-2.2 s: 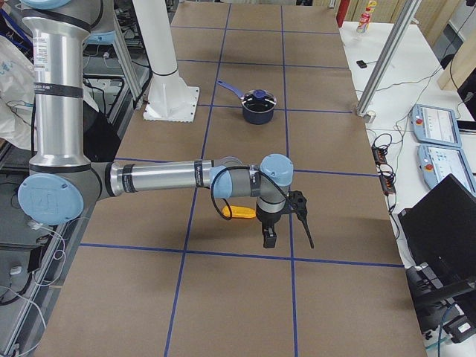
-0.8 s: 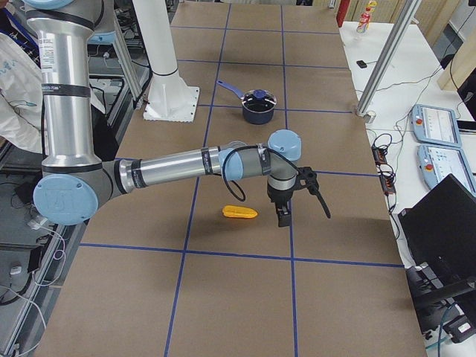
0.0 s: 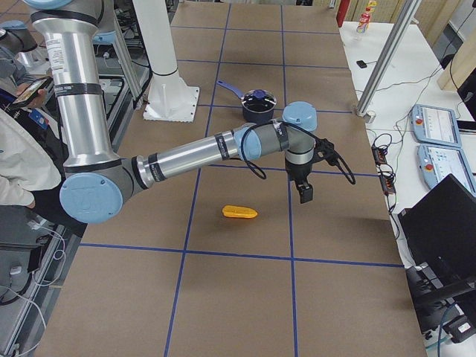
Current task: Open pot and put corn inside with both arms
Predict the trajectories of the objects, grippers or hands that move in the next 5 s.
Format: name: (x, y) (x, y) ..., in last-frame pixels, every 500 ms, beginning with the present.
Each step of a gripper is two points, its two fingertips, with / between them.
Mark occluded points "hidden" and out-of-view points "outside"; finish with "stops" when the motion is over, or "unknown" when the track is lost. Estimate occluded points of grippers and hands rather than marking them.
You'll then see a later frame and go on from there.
glass lid with blue knob: (259, 99) (259, 99) (259, 99) (259, 99) (259, 99) (259, 99) (259, 99) (259, 99) (259, 99) (259, 99) (259, 88)
robot's left gripper: outside (290, 9)/(289, 15) (281, 38)/(279, 44) (273, 60)/(272, 68) (269, 77)/(269, 87) (266, 84)/(266, 95) (260, 89)/(259, 99) (259, 90)/(258, 101) (260, 92)/(259, 102) (260, 95)/(259, 102) (262, 91)/(262, 97)

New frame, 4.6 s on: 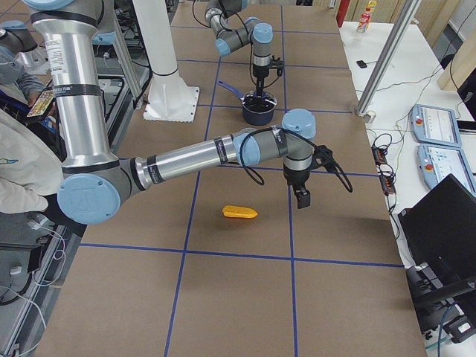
glass lid with blue knob: (259, 99) (259, 85) (259, 72) (257, 56) (255, 45) (253, 41) (252, 44) (251, 47) stops
robot's left gripper: (260, 95)/(259, 102) (263, 89)/(262, 95) (261, 68)/(259, 73) (259, 51)/(257, 56) (257, 38)/(254, 43) (253, 35)/(249, 39) (253, 37)/(248, 41) (254, 41)/(249, 45) (254, 42)/(250, 46) (257, 39)/(251, 45) (266, 23)/(260, 29)

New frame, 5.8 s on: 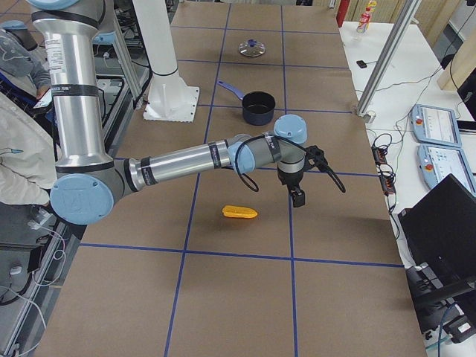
yellow corn cob: (239, 212) (239, 212) (239, 212) (239, 212) (243, 206) (259, 181) (276, 156) (285, 133) (273, 119) (262, 104) (257, 100)
robot's right gripper: (285, 185)/(296, 205) (274, 181)/(281, 202) (251, 190)/(254, 210) (241, 201)/(243, 219) (240, 208)/(242, 221) (246, 196)/(247, 204) (274, 167)/(276, 174) (288, 126)/(289, 133) (276, 100)/(276, 106) (261, 95)/(260, 100) (257, 100)/(257, 105)

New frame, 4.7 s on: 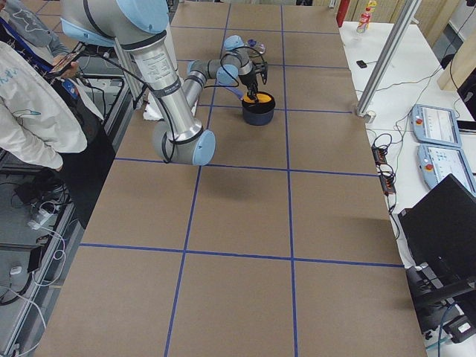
robot's right gripper: (258, 97)/(257, 102) (257, 101)/(257, 106) (261, 95)/(260, 107) (280, 96)/(282, 110) (302, 121)/(309, 136) (297, 168)/(307, 187) (267, 210)/(273, 233) (258, 221)/(261, 245) (253, 229)/(254, 254) stops

